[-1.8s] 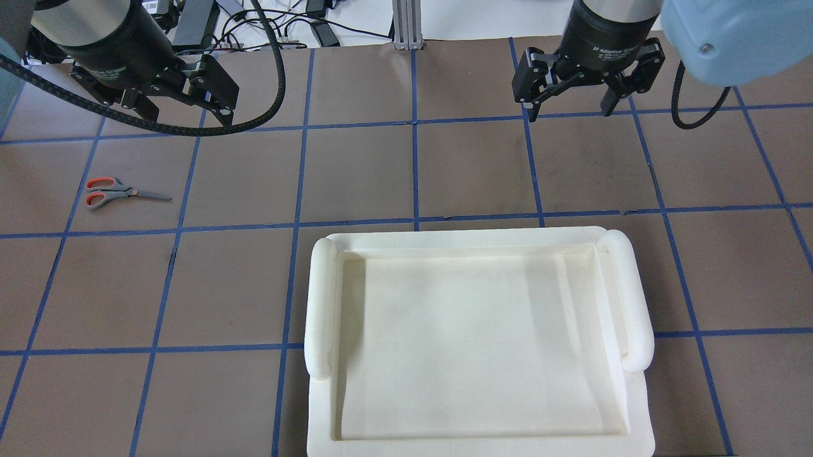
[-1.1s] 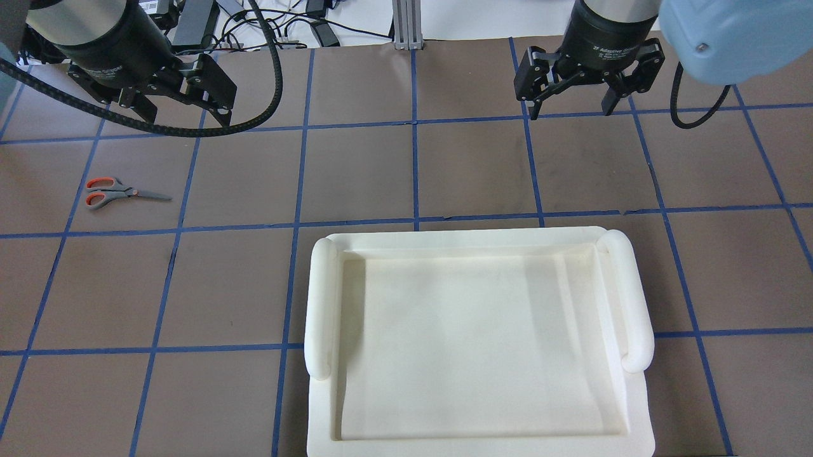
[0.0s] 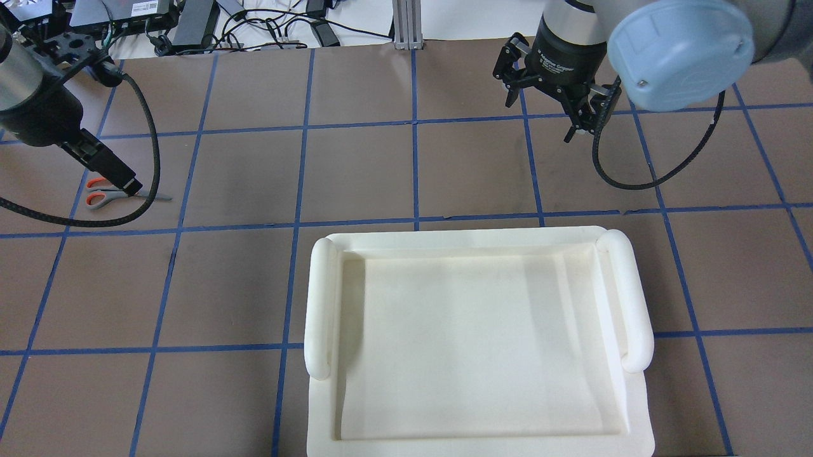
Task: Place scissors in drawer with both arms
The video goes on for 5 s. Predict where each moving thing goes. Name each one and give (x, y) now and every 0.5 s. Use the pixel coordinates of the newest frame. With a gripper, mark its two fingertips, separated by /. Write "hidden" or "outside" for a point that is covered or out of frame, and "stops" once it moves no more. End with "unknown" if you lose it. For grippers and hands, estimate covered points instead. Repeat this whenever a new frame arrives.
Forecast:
robot's left gripper: (100, 162)/(138, 190) (119, 183)/(143, 215) (135, 181)/(144, 216) (134, 172)/(127, 210) (134, 163)/(121, 199) (137, 164)/(123, 200) (130, 173)/(119, 208) (133, 178)/(123, 212) (132, 179)/(124, 208) (131, 187)/(127, 201) (129, 179)/(125, 194)
robot's right gripper: (514, 104)/(567, 137) (481, 131)/(519, 170) (458, 157)/(484, 197) (450, 177)/(469, 217) (440, 192)/(455, 231) (442, 203)/(457, 241) (441, 207)/(456, 245) (443, 217)/(458, 253) (443, 220)/(458, 256) stops

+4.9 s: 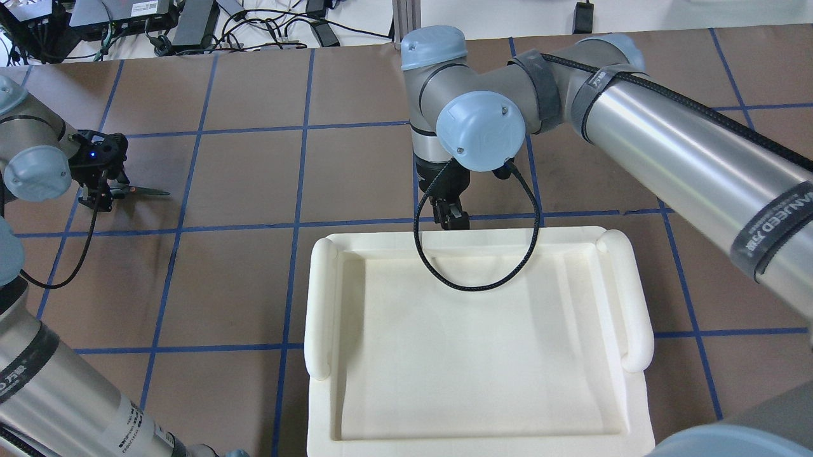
orange-handled scissors: (122, 190) (119, 168) (115, 146) (134, 132) (153, 126) (172, 123) (176, 116) (177, 112) stops
wooden drawer with white handle: hidden hidden hidden hidden hidden (453, 293) hidden hidden hidden (450, 259) (450, 256)
white plastic tray: (478, 344) (478, 344) (478, 344) (478, 344) (478, 344) (478, 344) (475, 325) (475, 321) (476, 330) (477, 340) (478, 344)
robot's left gripper: (129, 182)/(125, 197) (124, 164)/(120, 180) (125, 138)/(123, 156) (148, 124)/(149, 144) (167, 115)/(169, 136) (189, 119)/(188, 141) (193, 115)/(191, 137) (192, 102)/(191, 125) stops
robot's right gripper: (443, 224)/(458, 258) (443, 225)/(458, 259) (443, 224)/(457, 258) (441, 222)/(458, 256) (436, 213)/(455, 247) (435, 207)/(454, 241) (429, 194)/(448, 228) (428, 185)/(447, 220) (427, 176)/(447, 211) (429, 167)/(450, 201) (430, 163)/(452, 196)

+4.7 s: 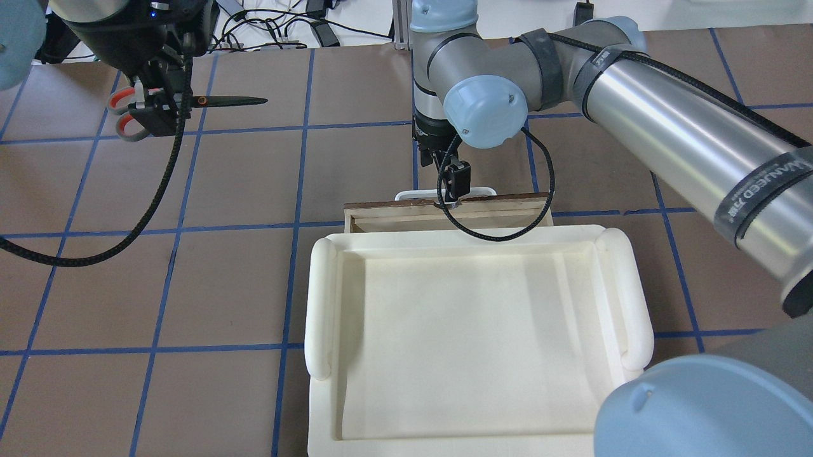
orange-handled scissors: (175, 108) (176, 108) (176, 108) (177, 108) (177, 109) (177, 109) (188, 118) (187, 129) (188, 135) stops
wooden drawer with white handle: (450, 259) (450, 254) (450, 250) (449, 245) (448, 241) (447, 236) (450, 230) (450, 225) stops
robot's left gripper: (190, 101)/(189, 124) (191, 101)/(190, 124) (191, 102)/(190, 124) (194, 102)/(192, 124) (194, 103)/(193, 125) (193, 104)/(192, 126) (204, 111)/(203, 133) (203, 124)/(201, 145) (204, 133)/(201, 154) stops
robot's right gripper: (429, 166)/(451, 200) (429, 159)/(451, 193) (427, 156)/(451, 189) (426, 151)/(449, 184) (425, 147)/(448, 179) (424, 143)/(448, 176) (427, 140)/(452, 172) (427, 134)/(451, 166) (428, 132)/(453, 164) (429, 129)/(453, 161) (430, 124)/(455, 156)

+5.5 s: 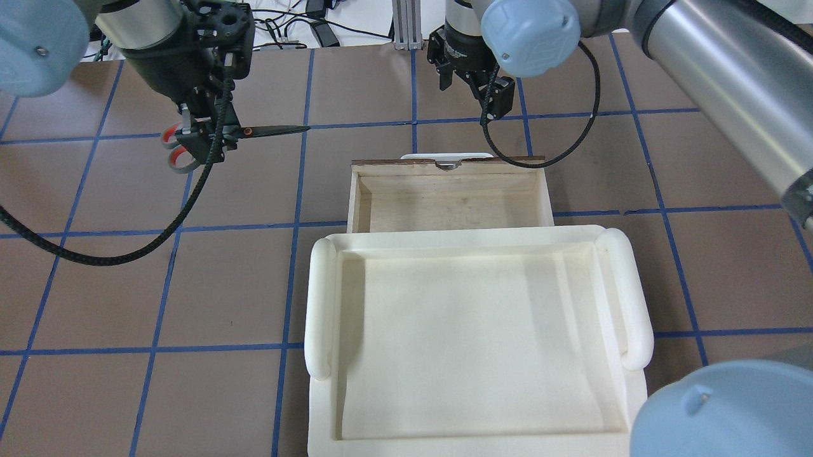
orange-handled scissors: (222, 140) (289, 141) (355, 151) (394, 169) (420, 193) (436, 227) (436, 226) (440, 212) stops
robot's left gripper: (240, 135)/(237, 155) (302, 132)/(301, 151) (366, 147)/(365, 165) (407, 173)/(409, 189) (431, 197)/(433, 213) (441, 217)/(442, 222) (441, 220)/(442, 225) (441, 194)/(444, 225) (394, 144)/(402, 189) (296, 89)/(314, 138) (204, 69)/(249, 109)
robot's right gripper: (449, 88)/(486, 121) (522, 63)/(578, 84) (563, 61)/(629, 66) (565, 78)/(634, 77) (543, 83)/(610, 84) (538, 91)/(604, 93) (548, 95)/(614, 96) stops

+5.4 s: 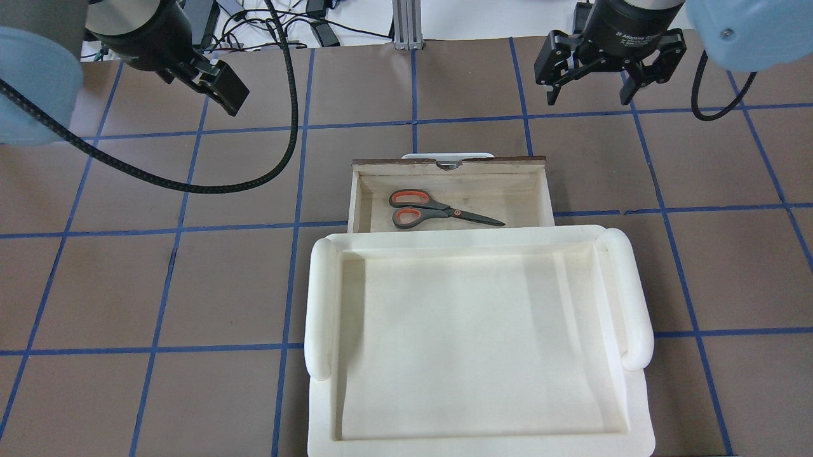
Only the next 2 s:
robot's left gripper: (175, 88)/(239, 106) (187, 119)/(254, 114) (189, 126)/(256, 120) stops

